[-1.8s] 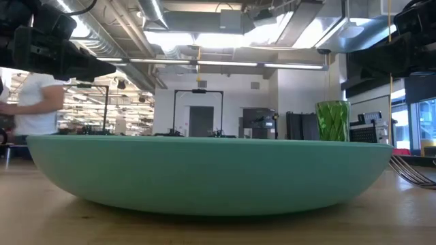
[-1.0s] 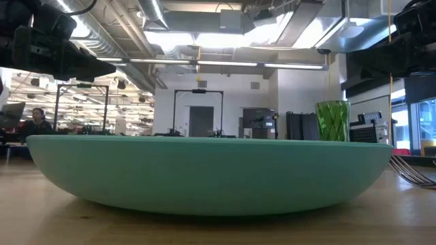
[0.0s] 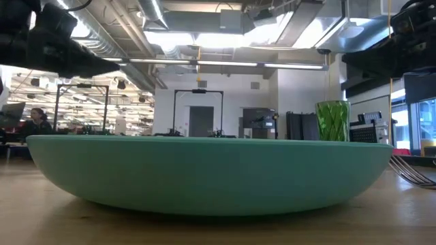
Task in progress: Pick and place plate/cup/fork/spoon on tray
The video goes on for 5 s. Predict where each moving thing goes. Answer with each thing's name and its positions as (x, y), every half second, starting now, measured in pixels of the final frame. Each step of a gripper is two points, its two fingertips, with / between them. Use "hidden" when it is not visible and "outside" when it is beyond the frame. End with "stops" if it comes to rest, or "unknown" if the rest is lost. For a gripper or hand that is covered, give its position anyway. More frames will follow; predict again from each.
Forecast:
robot's left gripper: (119, 63)/(118, 63) (119, 39)/(118, 39) (120, 44)/(119, 44) (126, 39)/(126, 38) (127, 40)/(128, 38) (130, 59)/(133, 54) (140, 70)/(140, 64) (149, 96)/(147, 90) (155, 111)/(153, 107) (156, 124)/(154, 121) (156, 130)/(159, 127)
robot's right gripper: (342, 59)/(341, 60) (344, 48)/(343, 49) (347, 40)/(346, 40) (347, 44)/(346, 45) (347, 44)/(346, 45) (347, 44)/(346, 44) (347, 44)/(346, 44) (351, 44)/(350, 45) (354, 64)/(352, 65) (354, 71)/(352, 72) (354, 73)/(353, 73)

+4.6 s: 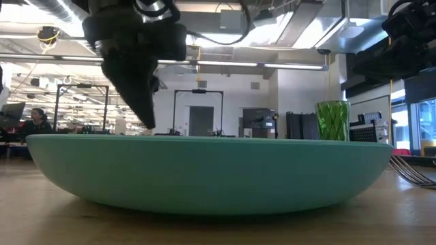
teal plate: (210, 174) (210, 174) (211, 174) (216, 175) (216, 175) (208, 177) (190, 182) (93, 180) (61, 174) (56, 174) (54, 175)
robot's left gripper: (151, 130)/(150, 127) (157, 130)/(160, 127) (148, 139)/(152, 137) (151, 143)/(155, 140) (152, 143)/(155, 140) (148, 167)/(152, 164) (126, 173)/(126, 173) (70, 166)/(70, 166) (46, 153)/(46, 153) (47, 154)/(45, 153) (65, 139)/(64, 137)

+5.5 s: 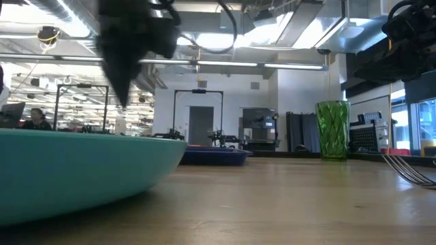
dark blue tray: (191, 156) (191, 156) (191, 156) (194, 156) (204, 157) (211, 158) (215, 159) stops
robot's left gripper: (134, 106)/(135, 103) (176, 126)/(176, 126) (177, 152)/(177, 152) (191, 161)/(191, 161) (209, 162)/(209, 162) (225, 157)/(225, 157) (239, 152)/(239, 152) (237, 134)/(237, 134) (214, 83)/(214, 83) (162, 66)/(162, 66) (146, 69)/(146, 69)
robot's right gripper: (355, 76)/(354, 77) (355, 76)/(354, 76) (355, 76)/(354, 76) (355, 76)/(354, 76) (356, 76)/(354, 77) (356, 76)/(354, 77) (355, 76)/(354, 77) (355, 75)/(354, 76) (344, 56)/(343, 57) (307, 51)/(306, 51) (257, 41)/(257, 42)

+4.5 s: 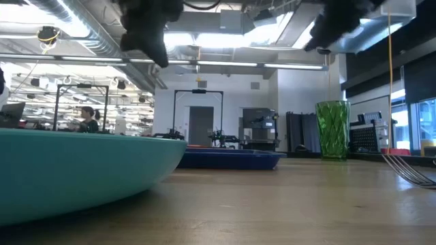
dark blue tray: (215, 159) (215, 159) (215, 159) (216, 159) (224, 159) (238, 160) (250, 162) (258, 163) (263, 163) stops
robot's left gripper: (162, 66)/(162, 66) (146, 69)/(146, 69) stops
robot's right gripper: (307, 51)/(306, 51) (257, 41)/(257, 42) (251, 110)/(251, 110) (260, 154)/(260, 154) (282, 163)/(282, 163) (303, 169)/(303, 169) (328, 174)/(328, 174) (339, 177)/(339, 177) (309, 132)/(309, 132) (293, 116)/(293, 116) (297, 119)/(298, 118)

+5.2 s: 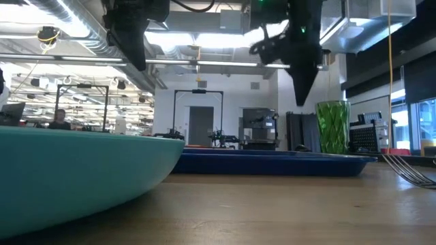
green translucent cup: (333, 130) (333, 130) (333, 130) (333, 130) (333, 130) (333, 130) (333, 130) (334, 130) (337, 129) (325, 114) (285, 84)
robot's left gripper: (144, 70)/(144, 70) (144, 70)/(144, 70) (148, 73)/(148, 73) (150, 74)/(150, 74) (150, 74)/(150, 74) (174, 63)/(174, 63) (181, 59)/(181, 59) (181, 59)/(181, 59) (181, 59)/(181, 59) (181, 59)/(181, 59) (177, 52)/(177, 52)
robot's right gripper: (300, 107)/(300, 107) (302, 80)/(305, 80) (316, 88)/(320, 88) (317, 89)/(321, 89) (317, 89)/(322, 89) (317, 92)/(322, 92) (317, 95)/(322, 95) (328, 105)/(332, 104) (330, 112)/(331, 112) (322, 97)/(322, 97) (288, 63)/(288, 63)

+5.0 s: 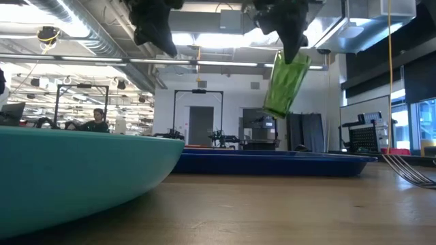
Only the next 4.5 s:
green translucent cup: (285, 84) (284, 101) (284, 113) (283, 119) (282, 122) stops
robot's left gripper: (177, 52)/(177, 52) (165, 33)/(165, 33) (165, 33)/(165, 33) (165, 33)/(165, 33) (165, 34)/(165, 34) (165, 34)/(165, 34) (165, 34)/(165, 34) (165, 34)/(165, 34) (164, 32)/(164, 32) (143, 33)/(144, 27)
robot's right gripper: (288, 63)/(288, 63) (284, 77)/(284, 78) (283, 92)/(283, 92) (283, 99)/(283, 99) (282, 99)/(283, 100) (282, 99)/(283, 100) (281, 99)/(282, 100) (280, 97)/(281, 99) (261, 76)/(262, 78) (256, 27)/(257, 31)

